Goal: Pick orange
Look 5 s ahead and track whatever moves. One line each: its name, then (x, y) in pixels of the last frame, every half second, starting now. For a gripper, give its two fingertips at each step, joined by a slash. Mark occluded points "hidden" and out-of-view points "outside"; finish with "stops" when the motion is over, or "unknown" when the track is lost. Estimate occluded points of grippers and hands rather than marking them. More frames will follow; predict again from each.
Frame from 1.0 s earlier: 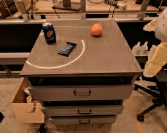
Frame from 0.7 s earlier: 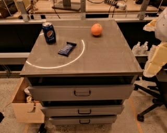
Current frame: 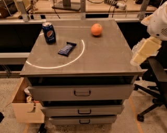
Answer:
orange: (97, 30) (97, 30) (97, 30) (97, 30) (97, 30) (97, 30) (97, 30) (97, 30) (97, 30) (94, 30) (91, 30)
robot gripper: (134, 64)/(133, 59) (121, 52)/(122, 48) (108, 35)/(110, 31) (104, 29)/(106, 25) (99, 26)/(101, 22) (93, 24)/(96, 21) (90, 25)/(92, 22) (88, 28)/(91, 25) (88, 32)/(90, 28) (88, 33)/(90, 29) (87, 34)/(90, 29)

